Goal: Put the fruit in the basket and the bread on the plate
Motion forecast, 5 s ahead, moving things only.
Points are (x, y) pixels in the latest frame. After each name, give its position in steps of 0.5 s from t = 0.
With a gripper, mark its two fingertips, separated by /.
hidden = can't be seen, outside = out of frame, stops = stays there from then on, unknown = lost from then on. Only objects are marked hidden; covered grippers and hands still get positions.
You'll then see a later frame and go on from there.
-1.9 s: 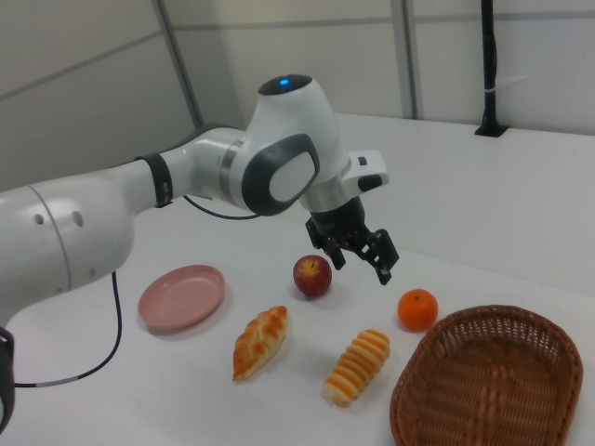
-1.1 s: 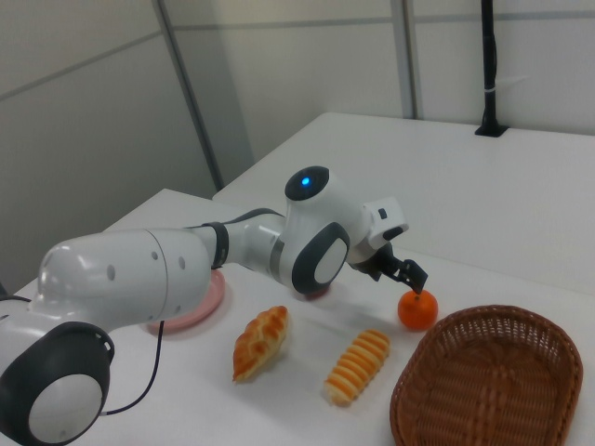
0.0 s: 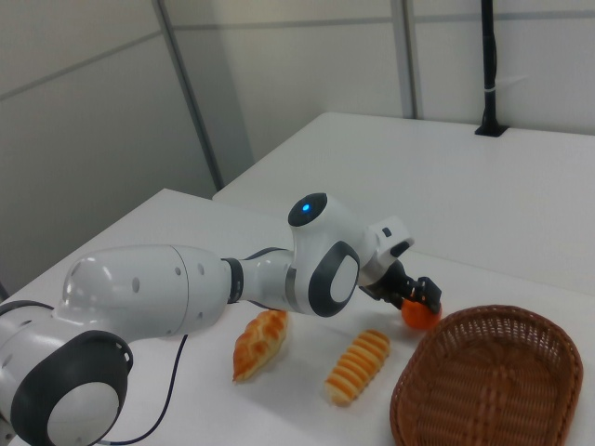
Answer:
orange: (421, 310) (415, 290) (436, 306) (464, 333) (491, 359) (498, 365) stops
braided bread: (259, 343) (259, 343) (259, 343) (259, 343) (259, 343) (259, 343) (259, 343) (259, 343) (256, 336) (252, 326) (234, 314)
gripper: (436, 309)/(404, 307) (429, 298)/(402, 281) (470, 336)/(440, 310) (514, 361)/(483, 335) (518, 370)/(482, 345) (482, 323)/(443, 298) (349, 266)/(315, 255) (295, 290)/(261, 283) (272, 333)/(241, 333) (269, 333)/(255, 333) (244, 298)/(237, 298)

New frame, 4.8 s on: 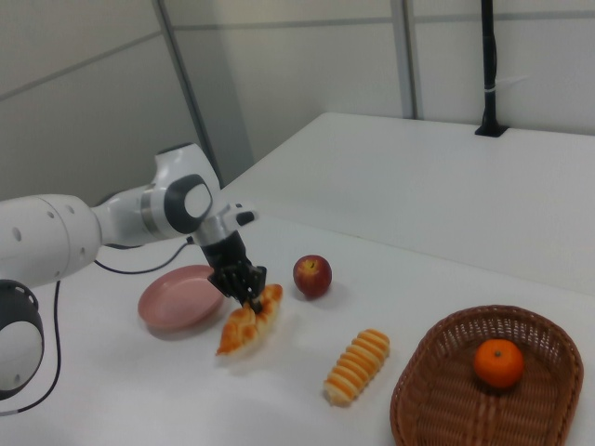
braided bread: (249, 321) (205, 302) (162, 283) (164, 285) (166, 286) (168, 288) (168, 288) (168, 288) (168, 288) hidden hidden
red apple: (312, 276) (312, 276) (312, 276) (312, 276) (312, 276) (312, 276) (312, 276) (318, 268) (328, 253) (360, 291) (399, 343)
gripper: (259, 312)/(252, 312) (196, 279)/(189, 279) (170, 273)/(164, 274) (184, 269)/(166, 269) (208, 247)/(177, 243) (310, 256)/(277, 248) (321, 273)/(288, 266) (333, 274)/(302, 271) (338, 259)/(309, 252) (413, 269)/(383, 250) (466, 378)/(428, 355)

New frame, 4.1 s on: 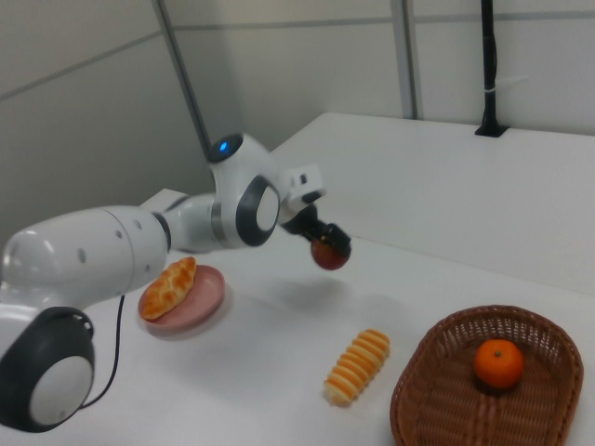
red apple: (330, 250) (369, 302) (408, 354) (446, 406) stops
striped bread roll: (357, 366) (357, 366) (357, 366) (357, 366) (357, 366) (358, 366) (360, 365) (360, 359) (342, 327) (267, 283) (229, 272)
gripper: (346, 254)/(316, 244) (430, 300)/(398, 281) (476, 394)/(436, 371) (473, 410)/(431, 394) (481, 384)/(431, 362) (396, 335)/(351, 324) (372, 355)/(329, 351) (379, 363)/(354, 360) (366, 325)/(355, 324) (286, 268)/(276, 267) (208, 269)/(199, 268)

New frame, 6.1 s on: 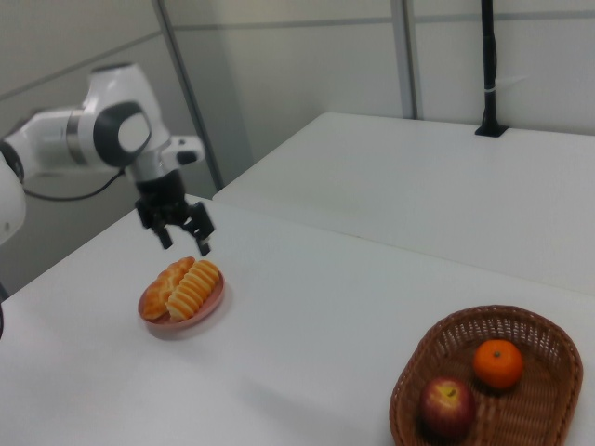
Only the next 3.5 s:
gripper: (205, 254)/(171, 248) (300, 277)/(263, 260) (328, 301)/(289, 280) (329, 302)/(289, 282) (320, 302)/(279, 283) (310, 296)/(269, 280) (314, 299)/(273, 282) (318, 301)/(277, 283)

